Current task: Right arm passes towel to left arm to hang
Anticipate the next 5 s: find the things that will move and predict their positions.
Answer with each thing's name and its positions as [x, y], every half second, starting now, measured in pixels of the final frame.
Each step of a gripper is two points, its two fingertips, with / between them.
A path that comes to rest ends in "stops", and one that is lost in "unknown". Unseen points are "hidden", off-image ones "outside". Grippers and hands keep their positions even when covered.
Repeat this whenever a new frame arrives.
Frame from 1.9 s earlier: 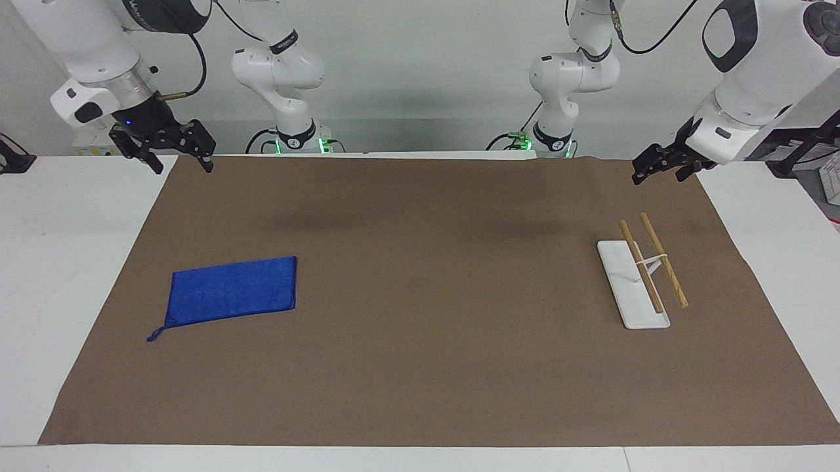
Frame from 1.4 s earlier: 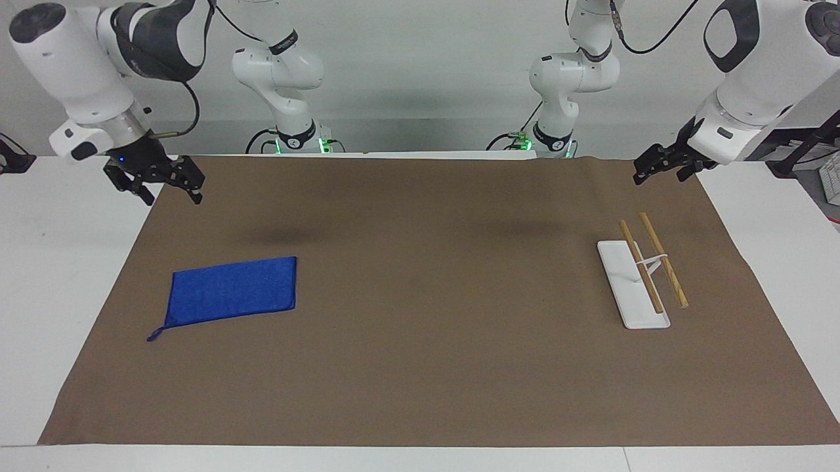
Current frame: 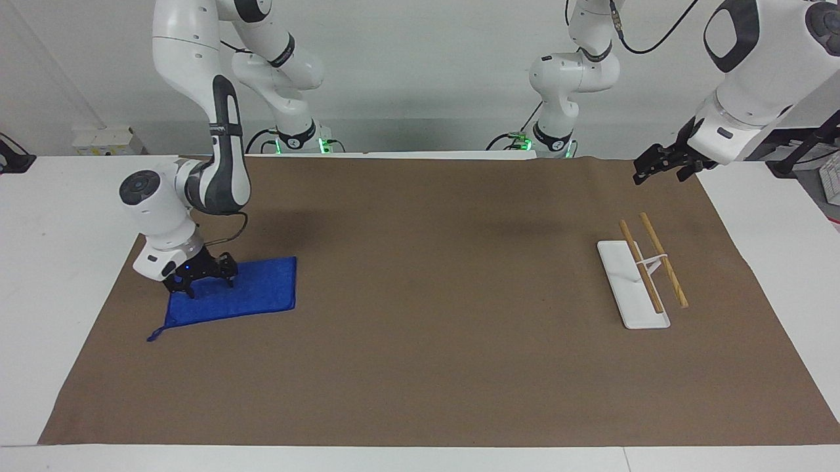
blue towel: [232, 290] [232, 290] [233, 289] [259, 282] [340, 254] [447, 222] [489, 215] [516, 211] stops
robot's left gripper: [639, 181]/[680, 177] [639, 181]/[680, 177] [639, 181]/[680, 177] [639, 181]/[680, 177] [639, 181]/[680, 177] [638, 183]/[676, 175] [608, 216]/[611, 190] [589, 229]/[572, 198] [554, 230]/[538, 199] [555, 235]/[539, 213] [546, 227]/[545, 226]
robot's right gripper: [193, 296]/[230, 286] [199, 295]/[232, 286] [213, 293]/[217, 292] [241, 273]/[242, 273] [337, 242]/[339, 243] [443, 214]/[444, 215] [508, 200]/[509, 201] stops

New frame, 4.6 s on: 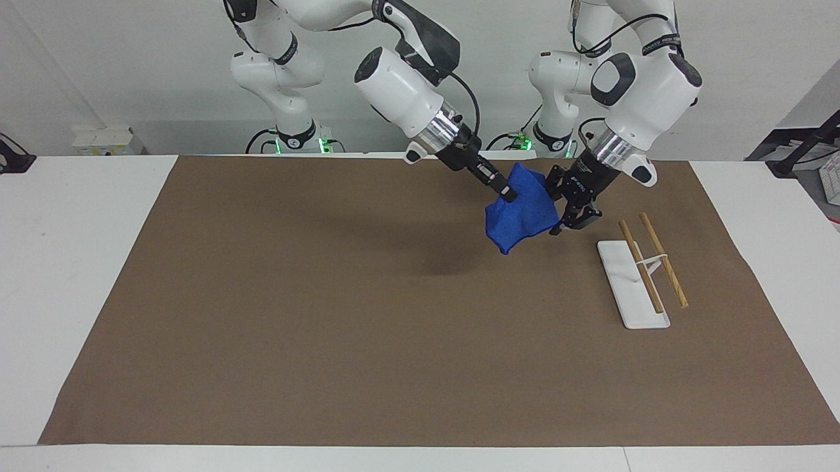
blue towel: [521, 208] [522, 210] [522, 216] [538, 237] [584, 252] [627, 254] [651, 260] [674, 261] [681, 262] [669, 266] [654, 272]
robot's left gripper: [554, 235]/[540, 215] [546, 227]/[545, 226] [546, 227]/[546, 226] [558, 230]/[558, 230] [603, 239]/[603, 239] [660, 243]/[660, 243] [683, 251]/[683, 250] [723, 249]/[722, 249] [729, 251]/[729, 250] [721, 247]/[721, 247] [740, 242]/[738, 226]
robot's right gripper: [512, 198]/[513, 199] [512, 198]/[513, 199] [512, 198]/[514, 199] [502, 192]/[517, 202] [442, 231]/[473, 228] [295, 247]/[335, 244] [194, 216]/[236, 219] [170, 213]/[212, 217] stops

